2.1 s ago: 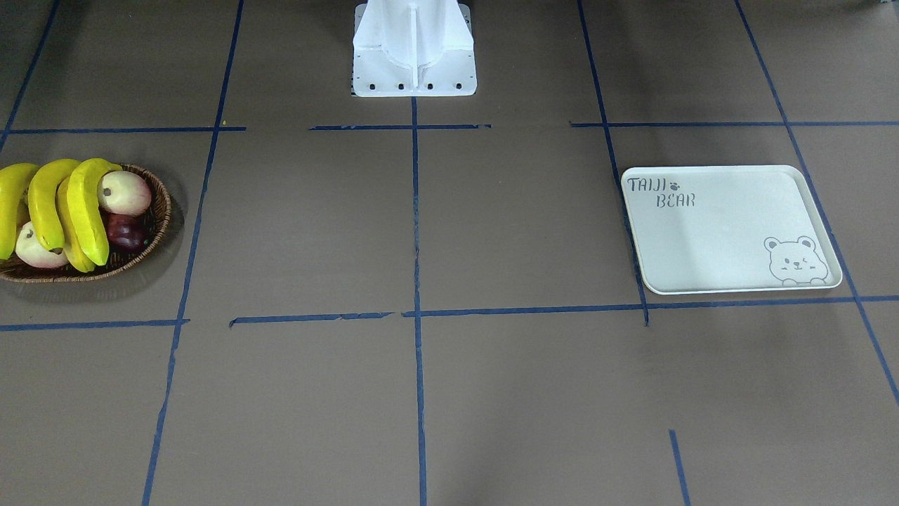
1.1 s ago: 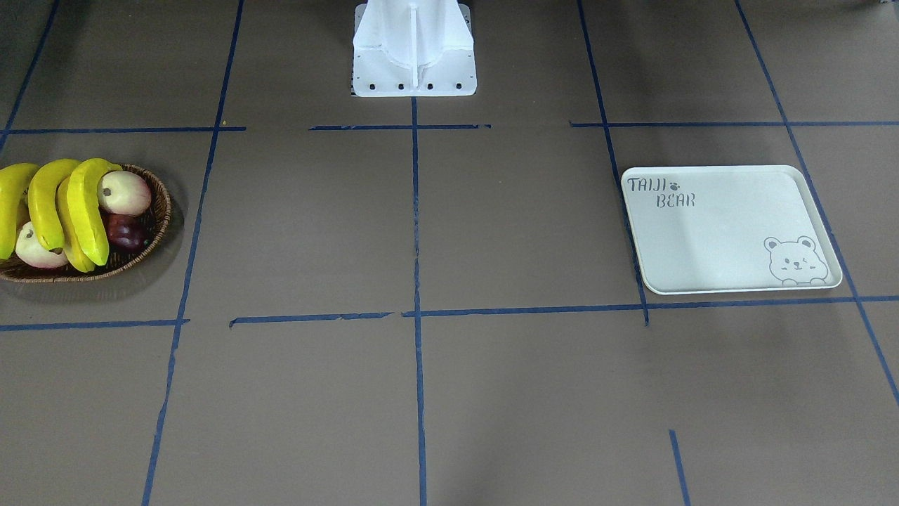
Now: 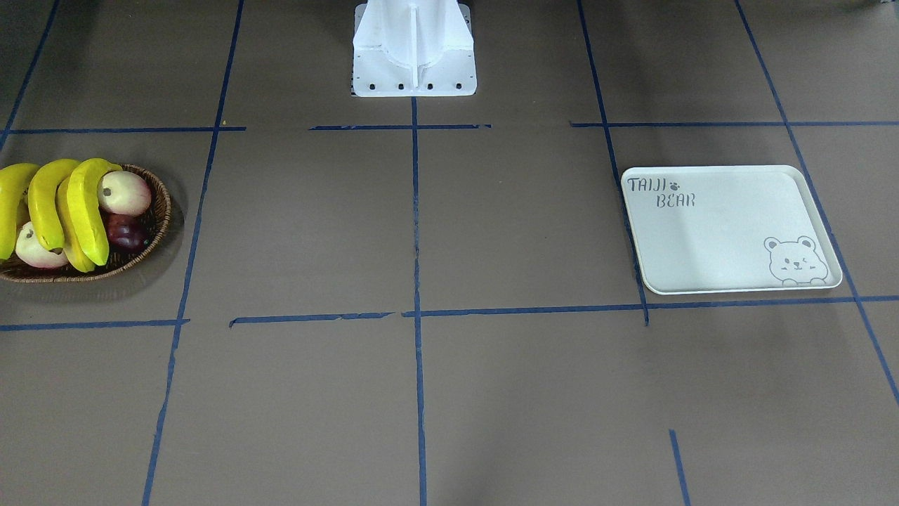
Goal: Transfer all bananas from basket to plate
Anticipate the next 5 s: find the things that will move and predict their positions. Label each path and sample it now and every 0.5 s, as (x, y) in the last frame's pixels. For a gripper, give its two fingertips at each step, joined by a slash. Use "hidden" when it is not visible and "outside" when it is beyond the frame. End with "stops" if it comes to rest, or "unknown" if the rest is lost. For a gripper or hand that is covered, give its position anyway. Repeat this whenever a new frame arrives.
long yellow banana: (86, 208) (86, 208) (86, 208) (86, 208) (86, 208) (86, 208) (86, 208) (84, 205) (78, 194) (72, 182) (132, 184)
robot's right gripper: outside outside outside (60, 155)/(4, 165) (95, 162)/(45, 171) (106, 167)/(56, 174) (106, 171)/(60, 177) (104, 174)/(63, 179) (96, 178)/(78, 180) (67, 151)/(50, 155) (134, 155)/(116, 161)

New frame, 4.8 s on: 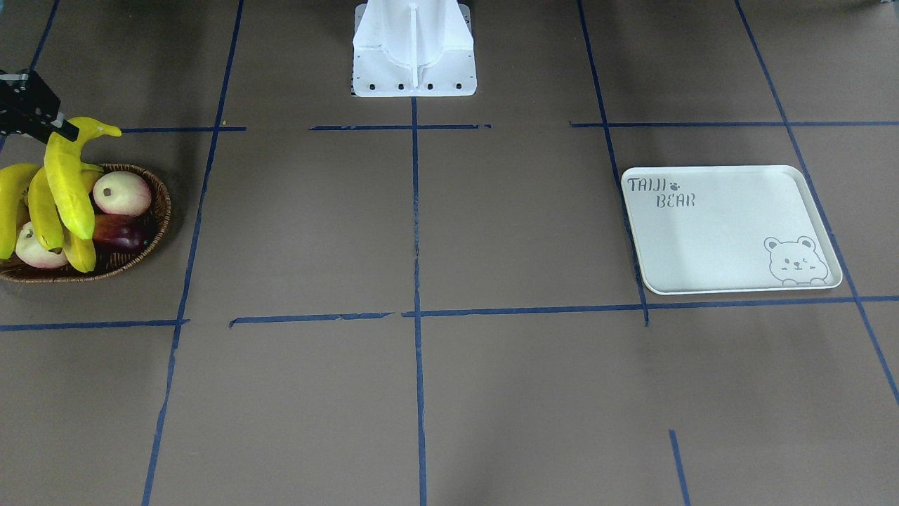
long yellow banana: (69, 176) (216, 196) (334, 201) (389, 172) (421, 158) (435, 153) (432, 154) (429, 154) (487, 178) (574, 212) (641, 219)
robot's left gripper: outside outside/(889, 202) (784, 227)/(751, 227) (563, 198)/(533, 200) (463, 186)/(428, 185) (445, 177)/(409, 175) (439, 175)/(412, 173) (432, 178)/(418, 177) (443, 185)/(431, 186) (574, 235)/(562, 237) (723, 249)/(710, 253)
robot's right gripper: (76, 137)/(61, 143) (239, 176)/(220, 181) (346, 159)/(329, 166) (395, 132)/(380, 141) (433, 118)/(418, 128) (436, 117)/(421, 127) (435, 118)/(420, 128) (438, 116)/(422, 127) (444, 102)/(401, 131) (386, 130)/(339, 153) (284, 153)/(230, 169)

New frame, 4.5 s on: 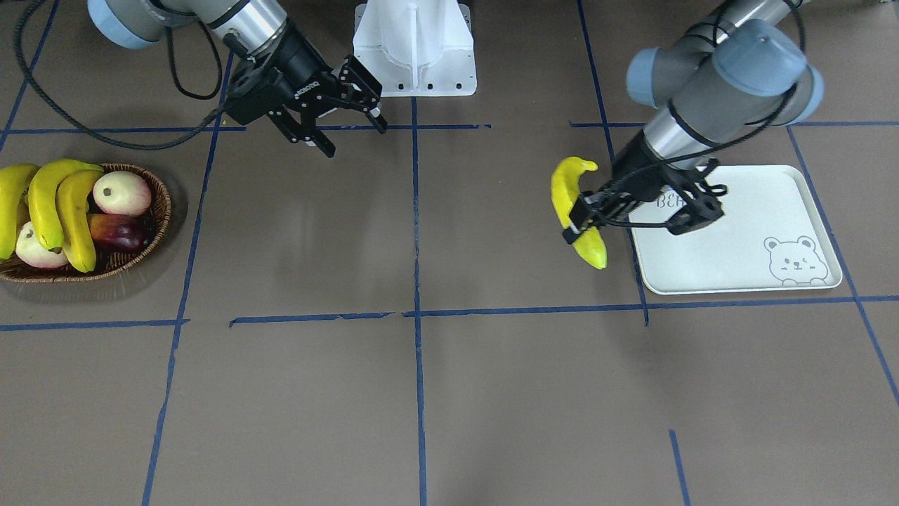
long yellow banana: (575, 212) (642, 219) (710, 227) (777, 234) (784, 235) stops
robot's left gripper: (576, 235)/(564, 238) (724, 249)/(711, 253) (780, 251)/(767, 256) (796, 249)/(783, 255) (825, 246)/(788, 264) (813, 236)/(774, 248) (813, 232)/(773, 241) stops
robot's right gripper: (386, 131)/(338, 153) (283, 153)/(229, 169) (224, 167)/(169, 180) (216, 169)/(160, 181) (188, 170)/(131, 183) (78, 170)/(17, 184) (5, 147)/outside outside (20, 166)/outside (30, 171)/outside (33, 177)/outside

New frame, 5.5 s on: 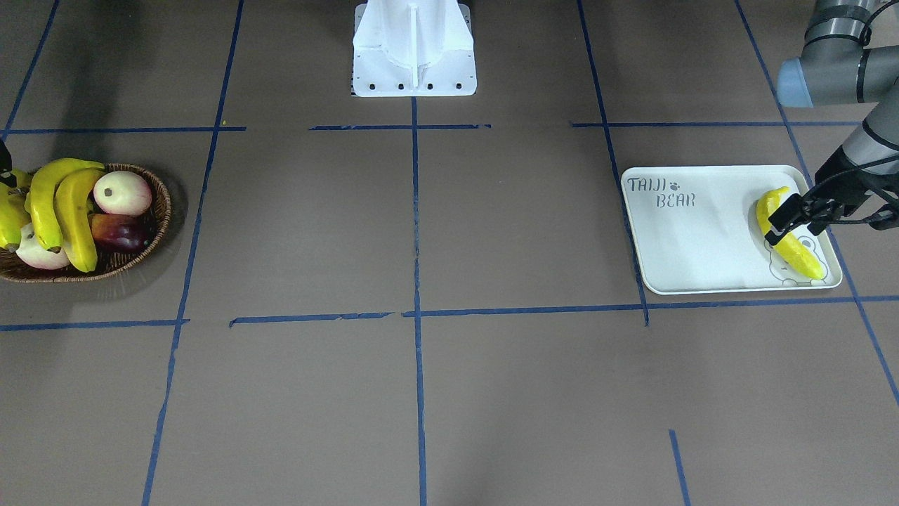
thick yellow banana: (4, 208) hidden hidden hidden (367, 145) (378, 141) (389, 138) (400, 135) (403, 136) (406, 137) (500, 159)
robot's left gripper: (809, 233)/(770, 241) (808, 233)/(768, 241) (778, 240)/(742, 250) (650, 236)/(622, 248) (551, 207)/(520, 207) (468, 173)/(431, 165) (431, 156)/(393, 146) (416, 150)/(380, 140) (403, 147)/(382, 142) (403, 146)/(388, 142) (485, 188)/(472, 187)
robot's right gripper: (17, 184)/outside outside (3, 160)/outside (258, 153)/(236, 159) (385, 119)/(363, 126) (409, 110)/(388, 118) (412, 109)/(391, 118) (413, 109)/(392, 118) (413, 109)/(391, 117) (421, 95)/(375, 115) (400, 74)/(352, 99)

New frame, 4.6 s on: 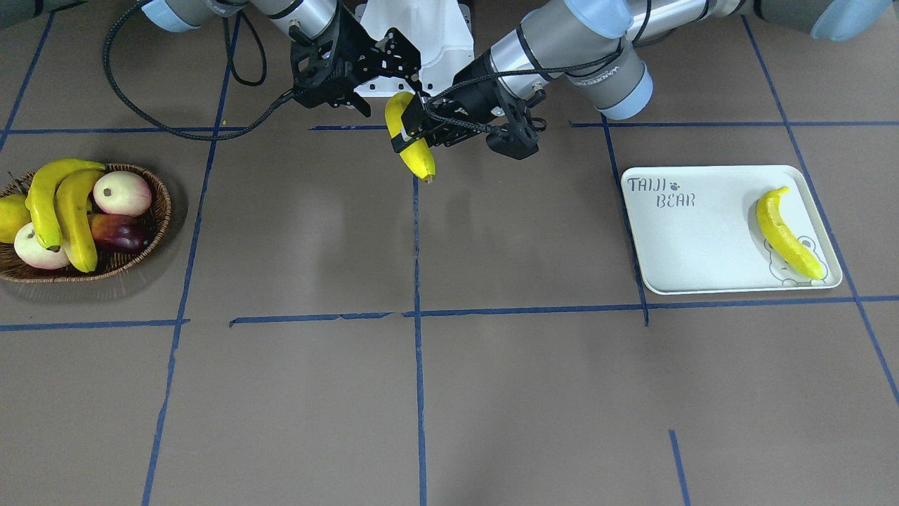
thick yellow banana: (407, 138) (538, 168) (668, 198) (742, 216) (749, 221) (749, 227) (749, 234) stops
robot's left gripper: (411, 152)/(396, 148) (537, 205)/(524, 205) (697, 225)/(684, 225) (762, 232)/(746, 235) (767, 227)/(738, 233) (768, 220)/(725, 227) (744, 198)/(700, 202) (737, 197)/(693, 201) stops
robot's right gripper: (420, 91)/(373, 112) (382, 78)/(333, 103) (302, 132)/(250, 147) (227, 166)/(167, 179) (183, 180)/(120, 192) (136, 186)/(71, 197) (84, 179)/(21, 188) (47, 169)/outside (45, 169)/outside (55, 170)/(12, 182) (73, 165)/(31, 179)

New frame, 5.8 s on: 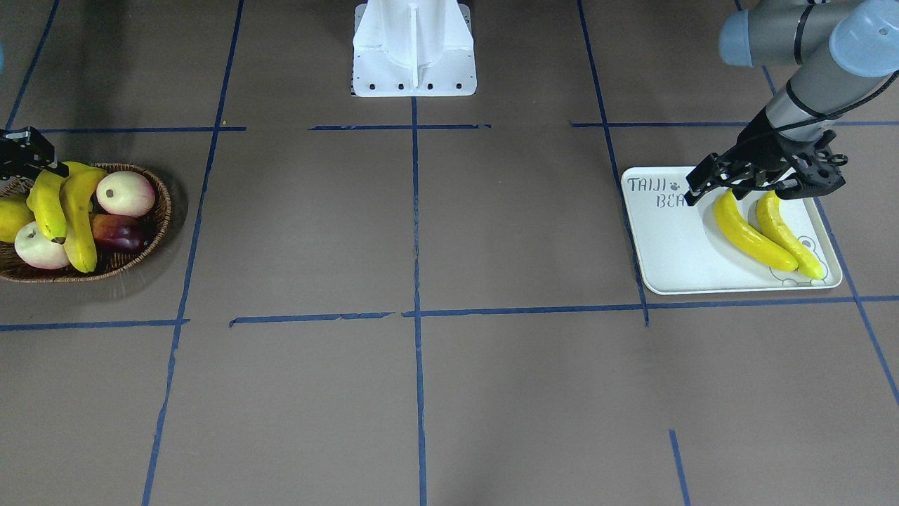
curved yellow banana: (51, 195) (60, 198) (70, 200) (79, 202) (185, 192) (301, 181) (407, 171) stops
robot's left gripper: (733, 197)/(689, 202) (733, 197)/(689, 202) (730, 196)/(687, 202) (691, 202)/(648, 207) (596, 195)/(559, 190) (533, 186)/(495, 175) (460, 181)/(418, 167) (425, 186)/(383, 173) (410, 189)/(387, 182) (406, 188)/(391, 184) (427, 202)/(411, 199)
robot's right gripper: (69, 174)/(52, 180) (45, 165)/(29, 172) (11, 140)/outside (88, 168)/(75, 178) (293, 180)/(277, 188) (403, 154)/(387, 163) (419, 146)/(402, 155) (420, 144)/(404, 153) (419, 137)/(403, 147) (423, 128)/(391, 147) (406, 122)/(365, 148)

